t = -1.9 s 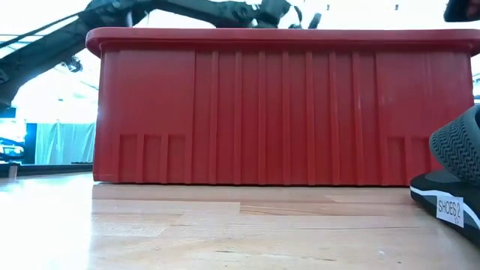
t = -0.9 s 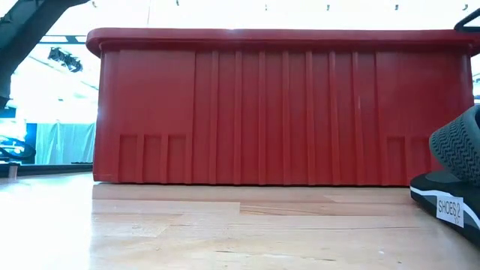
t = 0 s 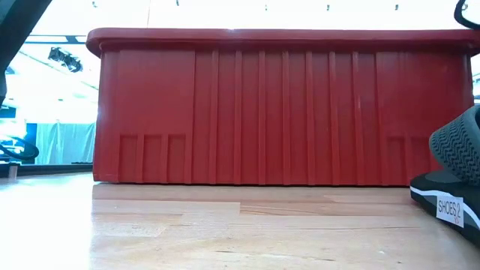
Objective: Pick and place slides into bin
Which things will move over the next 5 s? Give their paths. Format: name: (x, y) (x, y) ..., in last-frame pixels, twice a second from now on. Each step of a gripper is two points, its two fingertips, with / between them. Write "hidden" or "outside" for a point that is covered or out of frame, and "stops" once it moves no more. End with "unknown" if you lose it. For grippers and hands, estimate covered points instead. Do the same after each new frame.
right gripper: outside outside outside outside outside (332, 4)/(337, 6) (333, 61)/(338, 63) (342, 90)/(351, 92) (338, 94)/(352, 98) (321, 75)/(340, 81) outside

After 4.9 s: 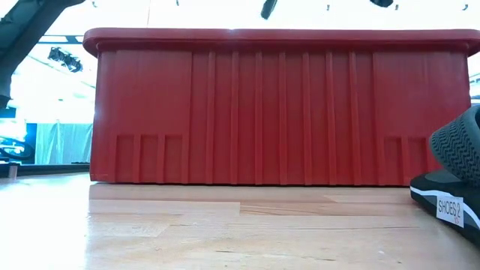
red plastic bin: (282, 106) (282, 106) (283, 106) (283, 106) (295, 103) stops
left gripper: (265, 19)/(264, 15) (270, 79)/(263, 75) (265, 96)/(257, 92) (260, 113)/(252, 109) (259, 113)/(251, 109) (259, 120)/(251, 116) (259, 120)/(251, 116) (258, 117)/(250, 114) (256, 115)/(249, 111) stops

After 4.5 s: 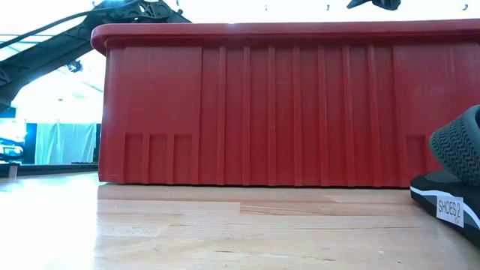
left gripper: (255, 113)/(247, 109) (255, 113)/(247, 109) (255, 113)/(247, 109) (255, 113)/(247, 109) (255, 114)/(247, 110) (255, 116)/(247, 112) (255, 118)/(247, 114) (255, 121)/(247, 117) (256, 123)/(249, 119) (264, 117)/(256, 113) (271, 111)/(263, 107)

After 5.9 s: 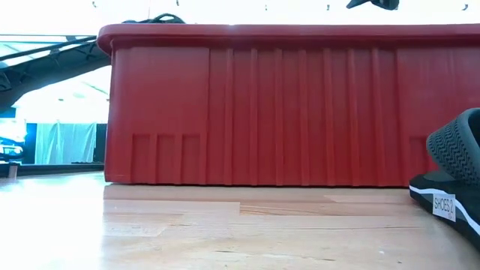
left gripper: (270, 124)/(263, 120) (277, 94)/(270, 90) (274, 25)/(278, 18) outside outside outside outside outside outside outside outside

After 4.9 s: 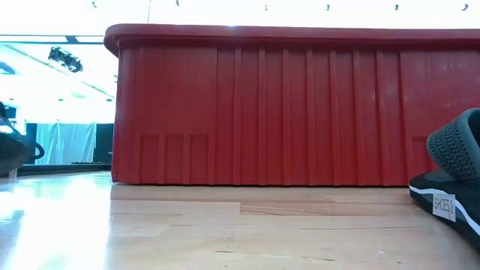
black slide: (7, 151) hidden hidden (210, 7) (189, 13) hidden hidden hidden hidden hidden hidden
left gripper: outside outside outside outside outside outside (243, 88)/(251, 88) (242, 99)/(249, 99) (239, 105)/(254, 105) (236, 110)/(259, 110) (236, 117)/(260, 117)

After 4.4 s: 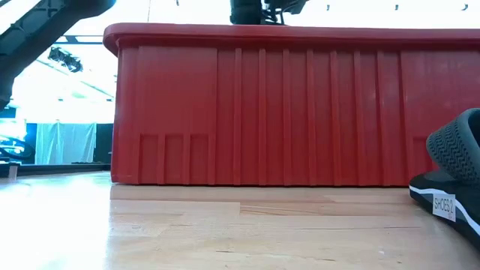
left gripper: (236, 109)/(259, 109) (236, 116)/(260, 116) (236, 123)/(262, 123) (234, 121)/(261, 121) (230, 105)/(256, 105) outside outside outside outside outside outside

